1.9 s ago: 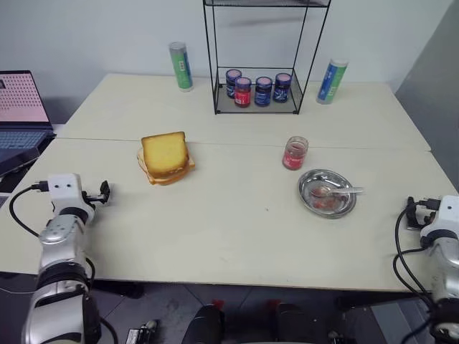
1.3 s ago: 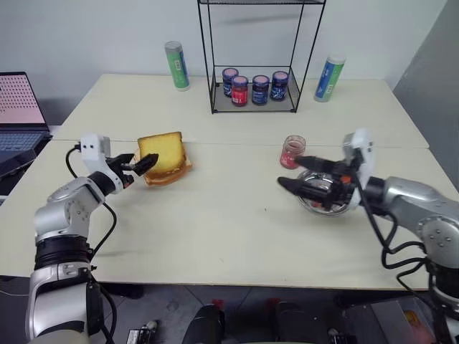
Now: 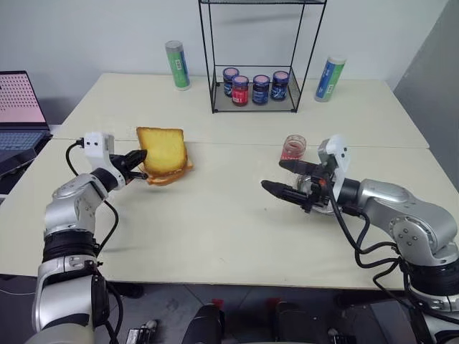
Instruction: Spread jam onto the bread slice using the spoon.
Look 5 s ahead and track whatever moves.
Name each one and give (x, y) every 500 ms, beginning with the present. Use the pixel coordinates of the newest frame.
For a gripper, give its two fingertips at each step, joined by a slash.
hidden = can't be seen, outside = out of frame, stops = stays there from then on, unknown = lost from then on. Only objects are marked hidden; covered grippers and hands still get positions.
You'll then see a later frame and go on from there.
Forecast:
yellow toasted bread slice: (162, 150) (179, 162) (193, 184) (207, 206) stops
metal spoon: hidden (333, 191) (333, 191) (333, 191) (332, 189) (331, 188) (332, 187) (328, 172) (319, 135) (307, 128) (299, 139)
left gripper: (146, 152)/(147, 151) (155, 158)/(161, 161) (161, 177)/(171, 182) (168, 196)/(182, 204) (214, 186)/(224, 211) (243, 185)/(250, 221) (244, 184)/(251, 220) (244, 176)/(254, 210) (245, 158)/(261, 187) (240, 153)/(260, 179) (237, 154)/(258, 181)
right gripper: (261, 183)/(278, 163) (293, 180)/(313, 167) (325, 177)/(348, 173) (357, 174)/(383, 178) (352, 173)/(366, 185) (343, 171)/(349, 185) (351, 173)/(354, 182) (349, 155)/(351, 164) (337, 111)/(340, 121) (317, 103)/(320, 113) (301, 119)/(304, 126)

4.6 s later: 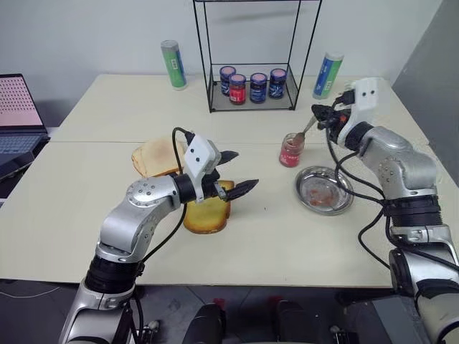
metal spoon: (305, 130) (297, 141) (300, 140) (304, 138) (306, 133) (295, 120) (237, 138) (212, 173) (212, 185) (212, 197) (210, 195)
left gripper: (239, 153)/(259, 180) (237, 155)/(258, 181) (236, 155)/(257, 181) (237, 154)/(258, 180) (237, 153)/(257, 179) (226, 158)/(246, 186) (186, 198)/(214, 221) (158, 229)/(194, 245) (156, 236)/(192, 251) (155, 244)/(190, 257) (155, 242)/(190, 257)
right gripper: (312, 106)/(315, 115) (298, 122)/(302, 129) (305, 122)/(309, 129) (320, 120)/(322, 127) (327, 117)/(328, 124) (320, 104)/(321, 112) (253, 110)/(257, 119) (217, 143)/(222, 150) (218, 157)/(223, 164) (220, 171)/(225, 179) (219, 169)/(224, 176)

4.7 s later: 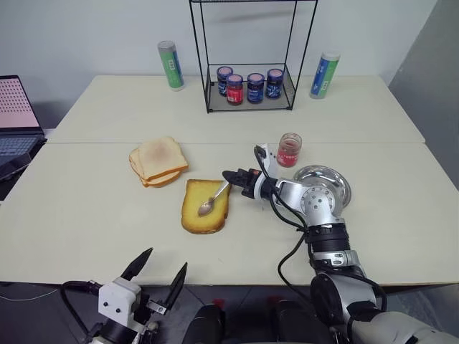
metal spoon: (214, 198) (208, 193) (205, 193) (212, 199) (218, 205) (220, 204) (216, 204) (223, 192) (217, 198) (220, 190) (222, 178)
left gripper: (153, 248)/(187, 262) (156, 239)/(191, 254) (161, 227)/(196, 243) (162, 220)/(198, 235) (162, 213)/(199, 226) (160, 215)/(198, 229) stops
right gripper: (222, 173)/(227, 180) (217, 166)/(222, 174) (214, 166)/(219, 174) (218, 171)/(223, 178) (221, 175)/(227, 182) (224, 174)/(229, 181) (220, 173)/(225, 180) (228, 163)/(232, 171) (219, 168)/(224, 176) (223, 160)/(227, 168) (223, 148)/(227, 157)

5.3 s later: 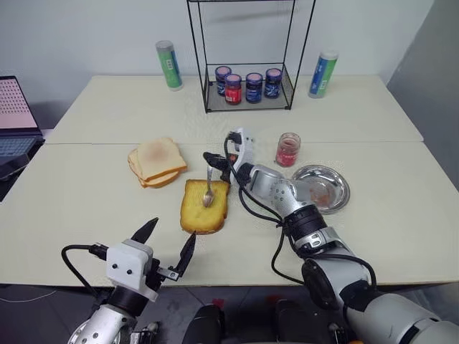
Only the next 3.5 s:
metal spoon: (209, 187) (215, 174) (232, 160) (301, 160) (332, 172) (328, 183) stops
left gripper: (158, 217)/(196, 231) (159, 223)/(195, 237) (172, 216)/(204, 233) (230, 188)/(253, 214) (259, 182)/(275, 212) (262, 186)/(277, 217) (230, 179)/(246, 208) (179, 168)/(198, 193)
right gripper: (203, 154)/(209, 163) (211, 140)/(216, 150) (233, 124)/(236, 136) (315, 125)/(315, 137) (351, 141)/(349, 152) (347, 154)/(346, 163) (330, 166)/(335, 164) (299, 190)/(315, 172)

